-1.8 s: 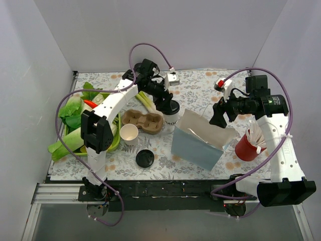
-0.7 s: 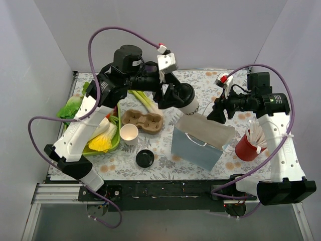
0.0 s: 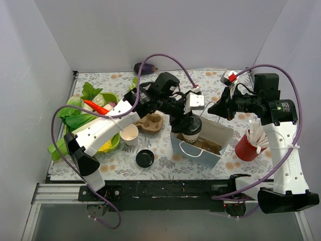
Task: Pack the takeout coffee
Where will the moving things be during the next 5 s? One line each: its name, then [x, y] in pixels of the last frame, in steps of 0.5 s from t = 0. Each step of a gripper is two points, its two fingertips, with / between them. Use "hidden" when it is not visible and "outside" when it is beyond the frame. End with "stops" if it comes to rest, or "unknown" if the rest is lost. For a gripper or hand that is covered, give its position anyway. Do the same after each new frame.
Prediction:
light blue paper bag: [201, 142] [205, 144] [205, 145] [204, 146] [203, 145] [201, 142] [199, 139] [198, 139] [196, 140] stops
robot's left gripper: [192, 115]/[192, 132] [196, 133]/[191, 150] [199, 133]/[193, 150] [202, 137]/[194, 152] [202, 135]/[196, 150] [198, 130]/[193, 145] [193, 127]/[191, 143] [190, 126]/[188, 142] [188, 124]/[187, 141] [187, 121]/[186, 137] [189, 122]/[189, 138]
robot's right gripper: [208, 110]/[208, 110] [207, 117]/[207, 117] [206, 118]/[206, 118] [206, 118]/[206, 118] [204, 121]/[204, 121] [204, 122]/[204, 122] [203, 130]/[208, 119] [206, 129]/[208, 122] [206, 126]/[206, 126] [207, 128]/[207, 128] [206, 129]/[206, 129]

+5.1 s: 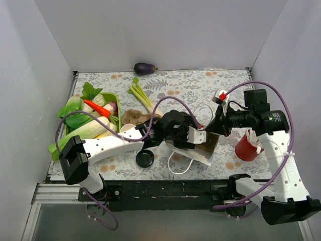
light blue paper bag: [194, 141] [193, 140] [196, 135] [201, 131] [203, 128] [204, 127] [204, 127] [204, 127] [203, 127] stops
robot's left gripper: [189, 122]/[189, 139] [189, 122]/[189, 138] [190, 120]/[191, 135] [193, 113]/[196, 128] [193, 114]/[196, 128] [192, 114]/[197, 127] [191, 113]/[197, 127] [191, 113]/[197, 126] [190, 113]/[196, 126] [190, 113]/[196, 127] [189, 113]/[197, 129]
robot's right gripper: [205, 129]/[205, 129] [204, 130]/[204, 130] [205, 126]/[205, 126] [212, 114]/[217, 108] [221, 103]/[227, 96] [222, 99]/[228, 93] [222, 100]/[228, 93] [222, 100]/[228, 94] [221, 103]/[228, 96] stops

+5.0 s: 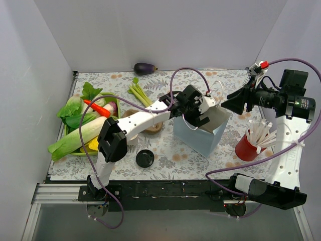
white paper-wrapped straw: [255, 135] [255, 135] [255, 135] [255, 135] [255, 135] [255, 135] [255, 135] [255, 135] [255, 135] [256, 133] [261, 105]
robot's left gripper: [189, 113]/[197, 129] [191, 114]/[199, 129] [191, 112]/[200, 128] [194, 108]/[203, 124] [202, 88]/[213, 106] [199, 84]/[212, 102] [195, 73]/[208, 92] [195, 70]/[208, 89] stops
robot's right gripper: [221, 103]/[227, 96] [220, 107]/[226, 101] [220, 111]/[227, 106] [221, 113]/[227, 109] [236, 107]/[246, 103] [251, 114]/[260, 112] [268, 125]/[276, 123] [268, 129]/[274, 127] [262, 125]/[267, 124] [264, 121]/[264, 121] [290, 85]/[290, 85]

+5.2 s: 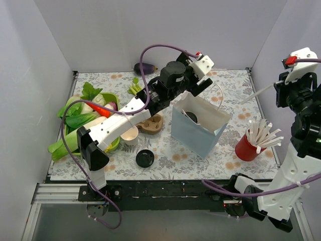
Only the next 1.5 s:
white paper-wrapped straw: [259, 92] [236, 95] [220, 115] hidden
robot's left gripper: [188, 62]/[203, 79] [174, 50]/[191, 65] [174, 50]/[191, 66] [164, 39]/[184, 52]
robot's right gripper: [277, 83]/[277, 83] [253, 81]/[253, 81] [238, 94]/[247, 86] [245, 82]/[262, 78]

